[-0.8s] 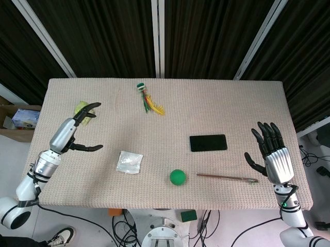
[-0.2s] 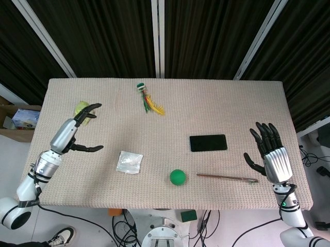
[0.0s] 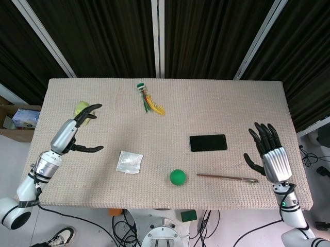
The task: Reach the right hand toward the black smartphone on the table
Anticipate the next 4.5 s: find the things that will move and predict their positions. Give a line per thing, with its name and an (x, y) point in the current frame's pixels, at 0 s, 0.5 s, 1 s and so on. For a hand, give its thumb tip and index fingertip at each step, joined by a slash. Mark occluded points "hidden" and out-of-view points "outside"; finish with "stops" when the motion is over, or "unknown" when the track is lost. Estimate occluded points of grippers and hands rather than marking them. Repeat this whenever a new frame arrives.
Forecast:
black smartphone with blue back: (208, 143) (208, 143) (208, 143) (208, 143) (208, 143) (208, 144) (207, 142) (205, 137) (206, 131) (207, 127)
left robot hand: (103, 147)/(102, 105) (103, 147)/(102, 106) (101, 144)/(98, 104) (98, 143)/(95, 103) (98, 143)/(95, 104) (99, 143)/(96, 106) (100, 144)/(98, 107) stops
right robot hand: (245, 154)/(250, 129) (239, 163)/(231, 137) (223, 156)/(213, 133) (218, 156)/(208, 134) (215, 155)/(205, 134) (214, 153)/(204, 133) (212, 149)/(205, 132) (211, 143)/(206, 131) (212, 135)/(207, 120) (213, 129)/(207, 110)

